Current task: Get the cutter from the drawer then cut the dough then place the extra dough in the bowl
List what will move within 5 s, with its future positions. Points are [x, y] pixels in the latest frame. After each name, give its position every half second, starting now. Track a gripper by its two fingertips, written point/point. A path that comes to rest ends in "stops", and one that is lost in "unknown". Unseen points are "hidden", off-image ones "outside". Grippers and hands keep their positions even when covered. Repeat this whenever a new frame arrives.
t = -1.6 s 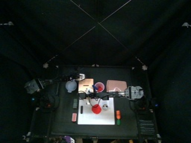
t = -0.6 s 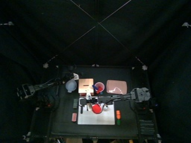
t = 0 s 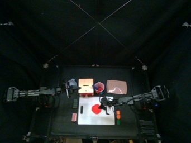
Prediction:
round metal cutter: hidden hidden [105, 107] [105, 107] [105, 107] [105, 107] [105, 108] [102, 108] [99, 108] [96, 108] [96, 108]
left gripper: [81, 88]/[81, 88] [83, 92]/[83, 93] [85, 97]/[85, 98] stops
right gripper: [99, 103]/[98, 108] [103, 104]/[103, 109] [108, 104]/[108, 110] [107, 104]/[107, 109] [106, 105]/[106, 109] [106, 106]/[106, 108] [105, 107]/[105, 108] [103, 107]/[103, 108] [99, 107]/[99, 108] [96, 107]/[96, 108] [95, 107]/[95, 108]

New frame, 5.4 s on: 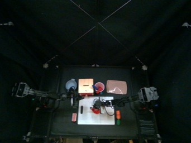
left gripper: [84, 98]/[84, 98] [84, 98]/[84, 98] [84, 98]/[84, 98] [84, 100]/[84, 101] [85, 102]/[85, 104] [89, 105]/[89, 110] [92, 106]/[92, 112] [92, 105]/[93, 111] [93, 106]/[93, 111] stops
right gripper: [95, 107]/[95, 108] [94, 106]/[94, 109] [94, 105]/[94, 109] [96, 105]/[96, 109] [99, 105]/[99, 109] [100, 105]/[101, 109] [100, 105]/[101, 109] stops

